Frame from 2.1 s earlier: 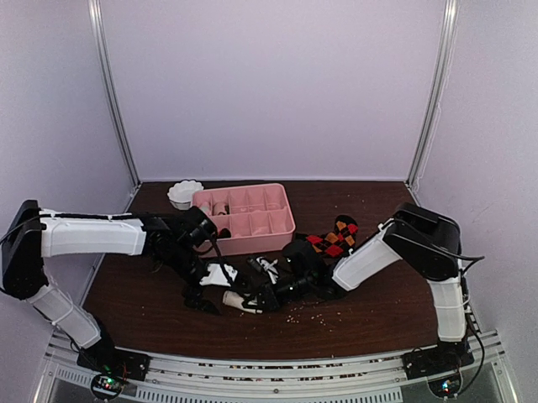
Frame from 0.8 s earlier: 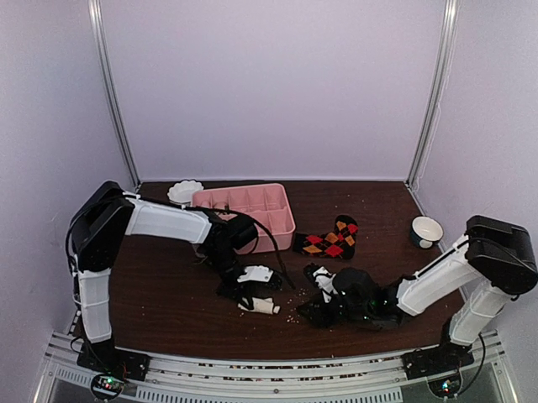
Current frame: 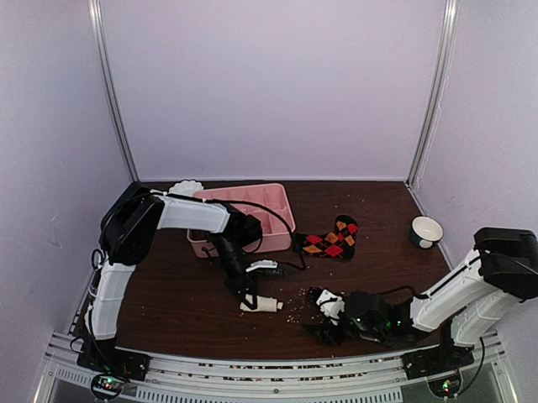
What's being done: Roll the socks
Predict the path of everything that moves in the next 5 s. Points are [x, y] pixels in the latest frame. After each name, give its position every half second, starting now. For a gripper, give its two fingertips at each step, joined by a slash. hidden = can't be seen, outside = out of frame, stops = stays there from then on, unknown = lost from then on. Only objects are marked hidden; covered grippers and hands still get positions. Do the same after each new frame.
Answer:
rolled cream and brown sock: [261, 304] [261, 304] [260, 303] [256, 303] [251, 303] [245, 302] [245, 298] [249, 291] [251, 281] [244, 264] [240, 257]
robot's left gripper: [255, 307]/[254, 309] [255, 307]/[254, 310] [254, 306]/[252, 313] [245, 249]/[238, 280] [223, 234]/[218, 262] [251, 276]/[240, 303] [247, 284]/[237, 307] [245, 270]/[238, 290] [246, 271]/[246, 274] [244, 264]/[243, 266] [245, 267]/[243, 269]
robot's right gripper: [304, 325]/[318, 304] [263, 316]/[270, 297] [264, 311]/[266, 307] [266, 309]/[267, 307] [260, 311]/[262, 310] [250, 305]/[252, 304] [245, 300]/[247, 300] [243, 292]/[245, 292] [243, 282]/[256, 289] [288, 245]/[318, 237] [293, 245]/[321, 228]

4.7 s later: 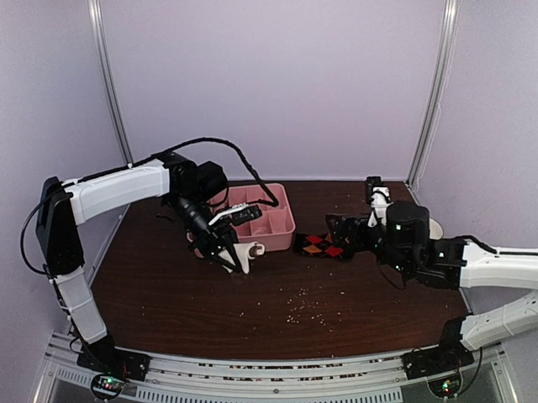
rolled cream and brown sock: [240, 257] [240, 257] [240, 258] [240, 259] [244, 251] [246, 242] [244, 239] [245, 236] [241, 241] [235, 243] [238, 238]
robot's left gripper: [243, 268]/[241, 269] [246, 268]/[245, 269] [243, 269]/[241, 271] [241, 269]/[238, 271] [244, 248]/[235, 261] [246, 243]/[242, 259] [242, 235]/[241, 246] [245, 240]/[244, 244] [241, 264]/[239, 266] [239, 264]/[236, 265] [246, 257]/[231, 267]
robot's right gripper: [325, 219]/[358, 217] [254, 248]/[280, 222] [238, 251]/[250, 238] [240, 251]/[243, 248] [248, 242]/[250, 240] [246, 236]/[249, 235] [243, 232]/[246, 233] [241, 231]/[260, 236] [246, 248]/[261, 228] [237, 247]/[241, 240] [244, 236]/[245, 234]

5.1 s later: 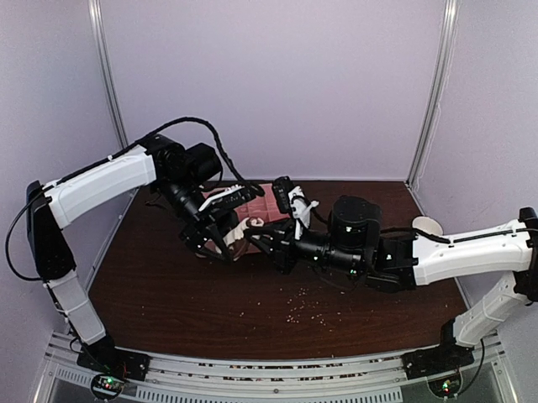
rolled cream and brown sock: [240, 236] [240, 222] [239, 223] [239, 225] [242, 220] [240, 200] [233, 190] [230, 192] [223, 187] [217, 182] [225, 191]
robot's left gripper: [246, 252]/[232, 264] [243, 241]/[241, 246] [241, 241]/[240, 243] [240, 245]/[239, 247] [237, 214]/[224, 234] [232, 203]/[221, 204] [225, 192]/[223, 191] [225, 192]/[222, 191] [225, 188]/[224, 188] [211, 169]/[212, 170] [233, 181]/[234, 182]
robot's right gripper: [247, 231]/[249, 230] [244, 219]/[245, 219] [235, 226]/[249, 224] [234, 223]/[241, 222] [246, 218]/[248, 218] [239, 194]/[240, 194] [236, 188]/[237, 188] [232, 190]/[233, 190] [230, 191]/[237, 192] [290, 214]/[303, 214] [302, 231]/[312, 231]

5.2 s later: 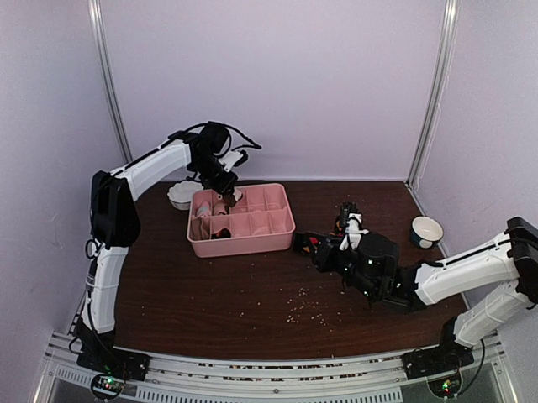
rolled cream and brown sock: [231, 197] [234, 203] [237, 206] stops
black, red and orange argyle sock: [331, 241] [331, 241] [331, 241] [331, 241] [331, 241] [331, 241] [332, 246] [331, 259] [328, 277] stops
robot's left gripper: [231, 192]/[232, 192] [233, 198]/[234, 199] [238, 200]/[241, 202] [238, 203]/[250, 207] [223, 188]/[245, 202] [185, 177]/[208, 195] [176, 214]/[193, 235] [178, 214]/[192, 236] [174, 218]/[187, 241] [170, 220]/[183, 245] [167, 221]/[181, 246]
robot's right gripper: [307, 235]/[317, 235] [308, 237]/[316, 238] [308, 242]/[315, 244] [304, 246]/[312, 247] [311, 241]/[322, 242] [338, 220]/[348, 222] [334, 240]/[339, 240] [342, 265]/[345, 264] [303, 267]/[335, 256] [278, 292]/[312, 280] [277, 298]/[303, 290]

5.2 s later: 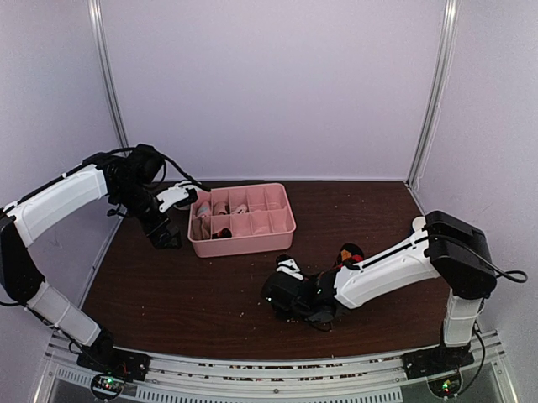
black, red and orange argyle sock: [331, 275] [332, 275] [347, 257] [334, 264] [316, 281] [312, 289] [308, 296] [308, 296] [308, 296] [306, 297] [301, 300]
robot's left gripper: [167, 222]/[180, 246] [167, 221]/[181, 246] [169, 226]/[182, 251] [169, 227]/[181, 252] [181, 238]/[189, 262] [221, 272]/[212, 303] [271, 301]/[262, 320] [283, 316]/[275, 329] [284, 320]/[280, 328] [280, 323]/[279, 324] [265, 323]/[264, 324]
robot's right gripper: [276, 297]/[299, 290] [292, 285]/[293, 285] [332, 241]/[332, 241] [314, 224]/[314, 224] [286, 320]/[286, 319] [284, 327]/[285, 327] [288, 331]/[288, 331] [288, 331]/[288, 331] [288, 332]/[288, 332] [302, 311]/[310, 312] [314, 273]/[314, 273]

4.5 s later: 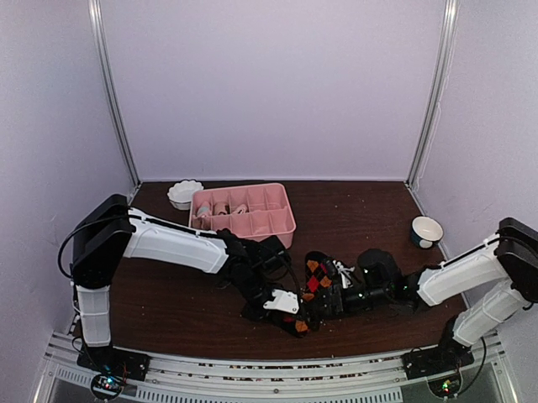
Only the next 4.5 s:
black, red and orange argyle sock: [306, 297] [301, 301] [289, 299] [288, 297] [288, 299] [285, 299] [284, 296] [287, 287] [294, 285] [296, 286]
robot's left gripper: [279, 323]/[278, 323] [264, 323]/[264, 324] [255, 326]/[255, 327] [273, 321]/[273, 322] [273, 326]/[273, 326] [265, 327]/[265, 328] [264, 326]/[264, 327] [271, 312]/[271, 313] [278, 314]/[278, 314] [282, 318]/[282, 318]
robot's right gripper: [305, 307]/[313, 308] [314, 275]/[314, 275] [309, 277]/[309, 277] [304, 270]/[311, 269] [342, 251]/[373, 250] [308, 293]/[314, 292] [293, 305]/[294, 305] [305, 283]/[305, 283] [311, 290]/[324, 288] [302, 329]/[313, 315]

